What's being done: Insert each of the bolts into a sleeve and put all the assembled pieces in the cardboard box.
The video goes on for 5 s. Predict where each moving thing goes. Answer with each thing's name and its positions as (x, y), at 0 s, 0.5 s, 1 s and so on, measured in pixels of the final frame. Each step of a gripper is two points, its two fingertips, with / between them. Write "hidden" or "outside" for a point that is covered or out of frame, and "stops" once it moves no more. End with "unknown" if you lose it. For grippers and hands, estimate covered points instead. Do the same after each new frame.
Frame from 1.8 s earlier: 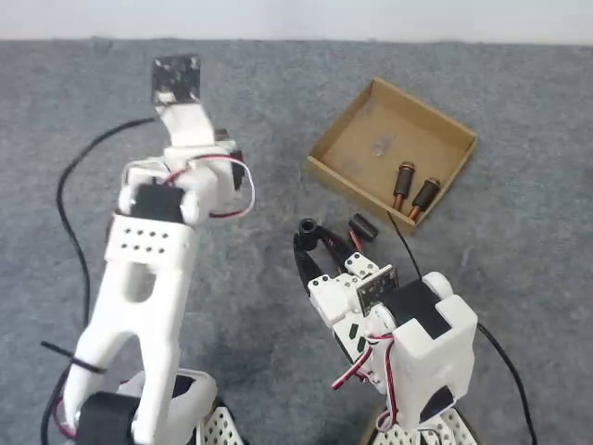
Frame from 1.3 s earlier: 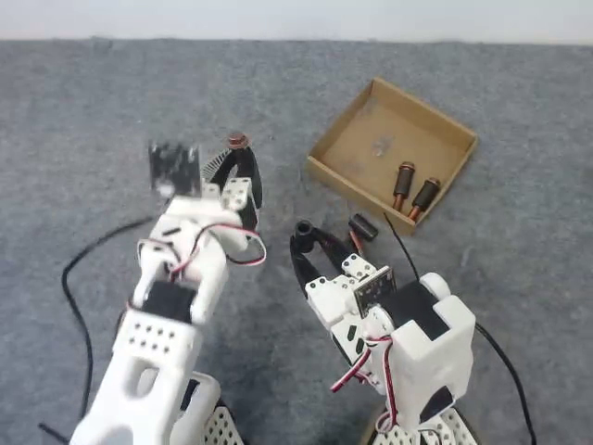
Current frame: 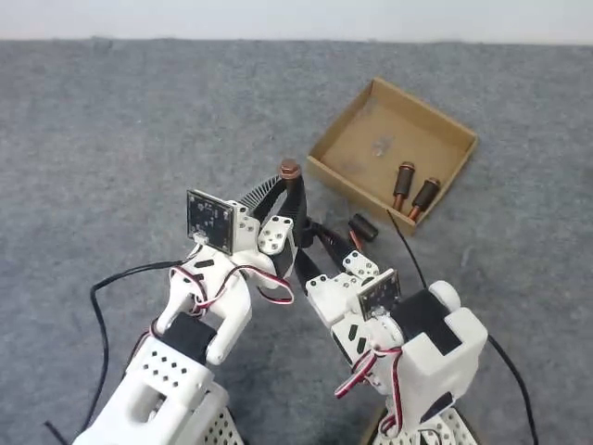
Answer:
copper bolt: (291, 183) (295, 191) (299, 198) (299, 208) (298, 217) (302, 221) (302, 221) (301, 227) (311, 230) stops
left gripper: (284, 177)/(298, 176) (288, 185)/(303, 184) (292, 194)/(307, 192) (291, 203)/(306, 202) (290, 213)/(306, 212) (294, 213)/(313, 216) (293, 212)/(329, 219) (281, 203)/(316, 211) (301, 209)/(335, 221) (258, 199)/(275, 203) (196, 194)/(201, 194)

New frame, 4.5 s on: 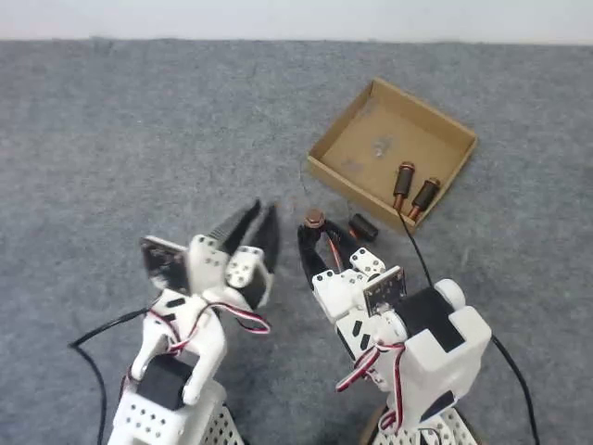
copper bolt: (314, 230) (314, 230) (349, 204) (407, 148) (428, 124) (422, 147) (415, 171) (412, 178) (409, 182) (406, 186) (405, 187)
black sleeve: (313, 232) (313, 232) (349, 205) (407, 148) (428, 122) (422, 144) (416, 166) (413, 173) (410, 177) (407, 180) (407, 181)
assembled bolt and sleeve: (403, 184) (403, 184) (403, 184) (403, 184) (403, 184) (403, 184) (403, 184) (400, 184) (395, 182) (391, 181) (390, 181)
left gripper: (258, 199)/(275, 203) (196, 194)/(201, 194) (178, 231)/(184, 231) (170, 256)/(177, 256) stops
right gripper: (302, 230)/(325, 224) (302, 230)/(325, 224) (337, 201)/(362, 199) (395, 142)/(420, 145) (416, 119)/(439, 122) (411, 142)/(433, 146) (406, 166)/(427, 169) (404, 173)/(425, 176) (402, 175)/(425, 178) (401, 178)/(424, 181) (398, 197)/(421, 199)

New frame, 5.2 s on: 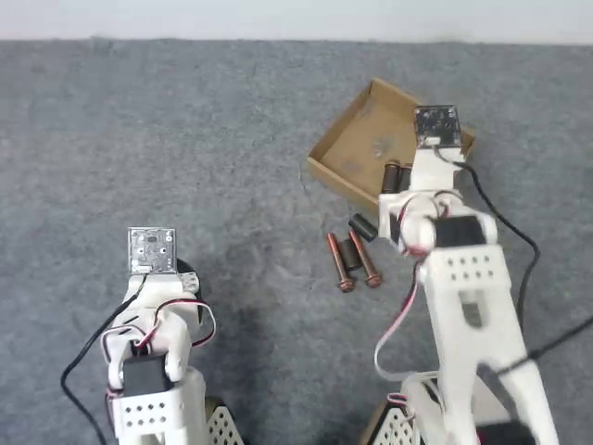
right gripper: (397, 206)/(420, 208) (385, 216)/(405, 212) (373, 227)/(391, 216) (363, 236)/(379, 220) (360, 236)/(376, 220) (358, 236)/(373, 220) (359, 236)/(372, 220) (368, 231)/(381, 218) (395, 242)/(411, 234) (432, 266)/(451, 263) (462, 285)/(482, 286)

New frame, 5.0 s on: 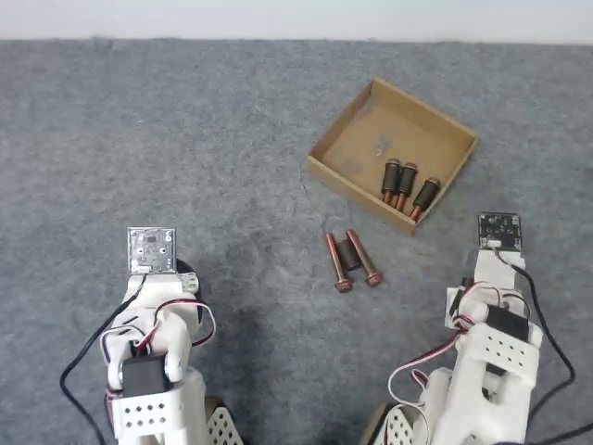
copper bolt: (337, 263) (337, 263) (337, 263) hidden hidden hidden hidden hidden (302, 292) stops
black sleeve: (349, 254) (349, 254) (349, 254) hidden hidden hidden hidden hidden (362, 265) stops
left gripper: (170, 259)/(177, 259) (136, 235)/(144, 235) (187, 227)/(196, 227) (234, 237)/(246, 238) (281, 248)/(296, 249) (328, 258)/(347, 261) (317, 257)/(333, 262) (306, 256)/(319, 264) (296, 256)/(306, 266) (288, 284)/(300, 292) (283, 291)/(294, 298)

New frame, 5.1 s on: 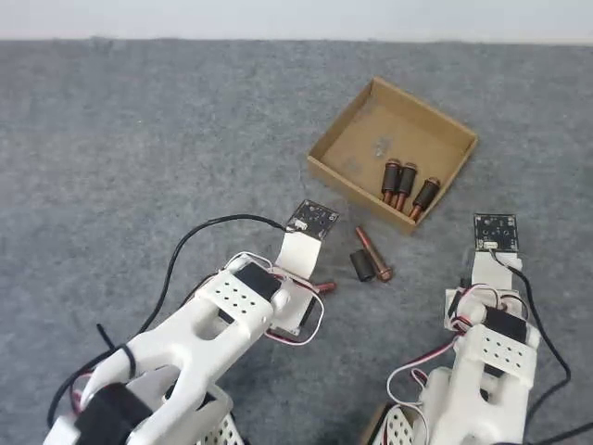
copper bolt: (302, 292) (301, 284) (299, 276) (298, 275) (296, 273) (294, 272) (293, 274) (281, 275) (264, 269) (265, 268) (251, 262)
left gripper: (283, 291)/(294, 298) (283, 277)/(294, 279) (283, 263)/(294, 261) (283, 262)/(297, 259) (283, 261)/(300, 257) (282, 260)/(301, 256) (281, 261)/(298, 258) (275, 259)/(286, 259) (258, 254)/(270, 253) (256, 251)/(273, 250) (242, 247)/(256, 246)

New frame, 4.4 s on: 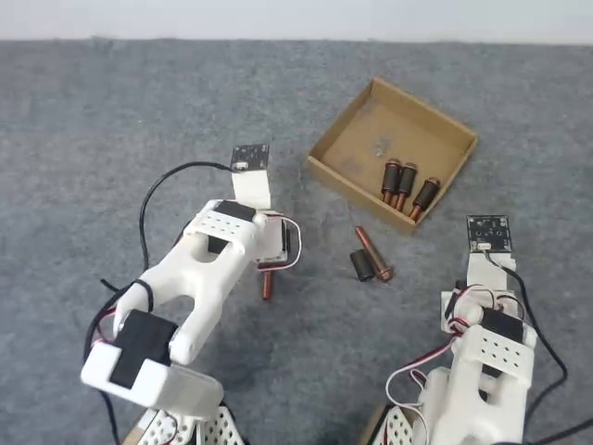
black sleeve: hidden hidden hidden hidden hidden (374, 172) (350, 173) (326, 167) (321, 193) (318, 219) (317, 223)
copper bolt: (268, 269) (253, 263) (239, 258) (229, 255) (226, 253) (226, 253) (226, 252) (226, 252) (226, 248) (227, 247) (231, 227)
left gripper: (258, 252)/(276, 251) (245, 248)/(259, 247) (231, 244)/(242, 243) (220, 240)/(231, 238) (217, 239)/(228, 236) (217, 238)/(228, 235) (217, 237)/(228, 235) (217, 237)/(228, 235) (217, 234)/(228, 231) (217, 232)/(228, 229) (221, 212)/(233, 210)
right gripper: (457, 286)/(476, 287) (457, 286)/(476, 287) (457, 286)/(476, 287) (433, 250)/(453, 248) (404, 219)/(425, 215) (376, 192)/(397, 187) (339, 181)/(361, 177) (314, 174)/(336, 172) (310, 197)/(332, 194) (308, 226)/(329, 220) (307, 229)/(328, 224)

